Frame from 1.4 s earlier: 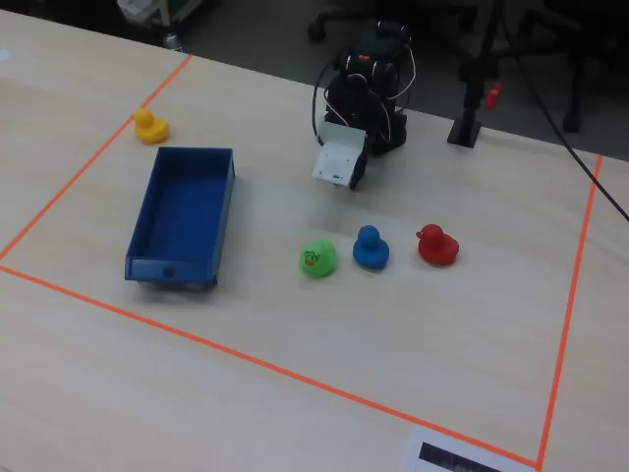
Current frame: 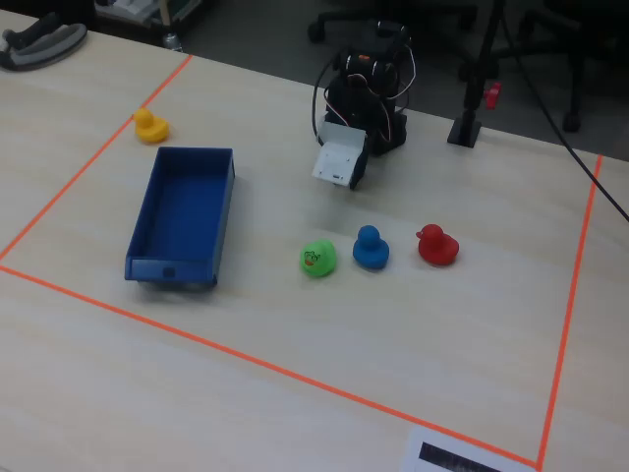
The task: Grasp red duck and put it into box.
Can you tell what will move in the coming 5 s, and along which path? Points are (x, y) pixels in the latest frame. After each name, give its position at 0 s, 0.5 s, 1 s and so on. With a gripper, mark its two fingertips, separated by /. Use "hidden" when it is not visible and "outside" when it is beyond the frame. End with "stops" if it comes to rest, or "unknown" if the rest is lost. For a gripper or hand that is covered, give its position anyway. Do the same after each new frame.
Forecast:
red rubber duck: (437, 246) (437, 246) (437, 246) (437, 246) (437, 246) (437, 246) (408, 240) (378, 235) (349, 229) (143, 163) (184, 184)
grey tool with black handle: (42, 43) (42, 43) (42, 43) (42, 43) (42, 43) (42, 43) (39, 38) (36, 33) (32, 28) hidden hidden
black robot gripper: (348, 187)/(353, 190) (348, 187)/(353, 190) (351, 190)/(360, 193) (365, 206)/(393, 207) (402, 213)/(437, 208) (420, 237)/(454, 224) (391, 232)/(422, 224) (362, 228)/(389, 223) (333, 223)/(357, 222) (133, 154)/(146, 163) (173, 177)/(187, 185)

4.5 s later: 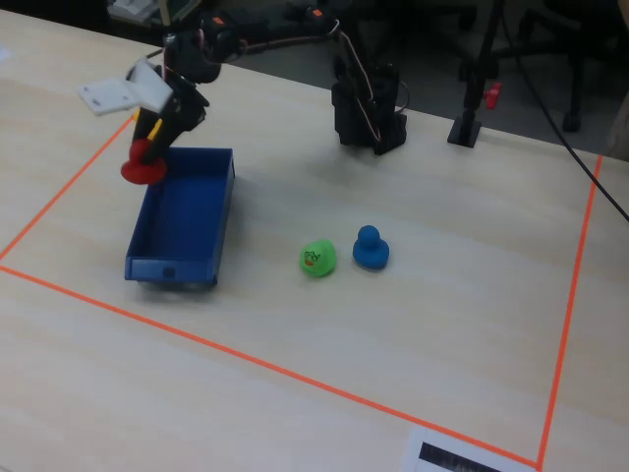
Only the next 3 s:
red rubber duck: (143, 163) (184, 184) (192, 202) (196, 214) stops
black robot gripper: (133, 154)/(146, 163) (173, 177)/(187, 185) (172, 178)/(190, 194) (220, 167)/(234, 176) (271, 165)/(282, 168) (302, 174)/(314, 177) (333, 184)/(346, 186)

